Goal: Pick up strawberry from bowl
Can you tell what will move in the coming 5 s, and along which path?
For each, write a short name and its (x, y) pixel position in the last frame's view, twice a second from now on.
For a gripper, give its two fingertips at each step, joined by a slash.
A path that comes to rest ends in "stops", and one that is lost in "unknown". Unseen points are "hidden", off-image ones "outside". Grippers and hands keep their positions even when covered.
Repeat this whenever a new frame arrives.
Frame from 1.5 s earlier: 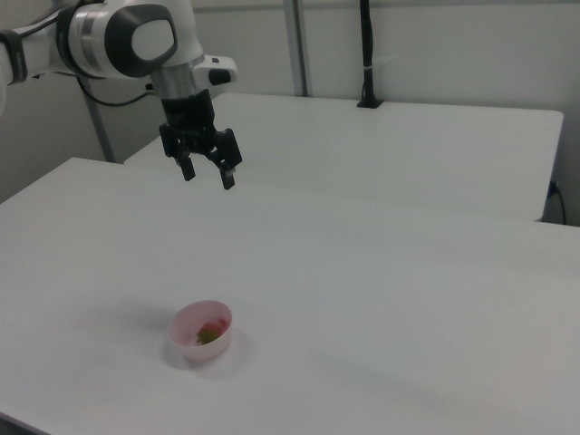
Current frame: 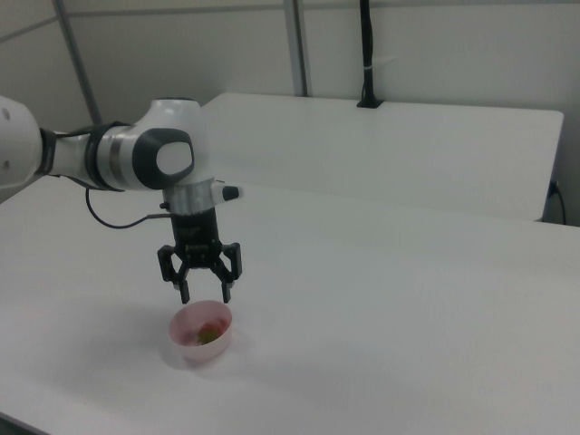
red strawberry: (210, 333) (211, 333) (207, 335) (200, 338) (193, 341) (192, 342) (190, 333) (185, 315) (181, 298) (224, 312) (315, 360)
pink bowl: (200, 330) (200, 328) (198, 329) (193, 332) (189, 335) stops
gripper: (226, 301)/(189, 301) (231, 312)/(197, 319) (231, 317)/(194, 325) (228, 296)/(190, 305) (210, 305)/(173, 308) (205, 321)/(168, 322) (208, 339)/(173, 343) (204, 342)/(181, 345) (202, 332)/(182, 335) (235, 285)/(213, 287) (345, 366)/(323, 368)

